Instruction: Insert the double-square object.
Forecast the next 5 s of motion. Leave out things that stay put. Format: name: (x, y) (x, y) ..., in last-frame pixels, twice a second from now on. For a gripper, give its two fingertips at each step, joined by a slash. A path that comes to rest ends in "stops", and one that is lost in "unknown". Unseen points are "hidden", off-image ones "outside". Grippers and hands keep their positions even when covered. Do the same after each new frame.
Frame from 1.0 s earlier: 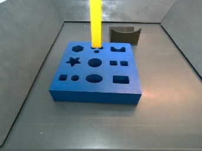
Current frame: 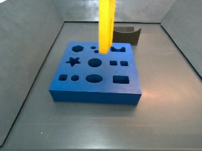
yellow double-square peg: (107, 21) (112, 22) (118, 23) (124, 25) (127, 27) (131, 30) (128, 34) (123, 36) (123, 37) (123, 41) (121, 52)
gripper: outside outside outside (130, 6)/(121, 1) (137, 14)/(131, 8) (138, 18)/(134, 12) (132, 22)/(129, 16) (126, 24)/(125, 17) (125, 24)/(124, 18) (125, 29)/(124, 23) (122, 44)/(122, 37)

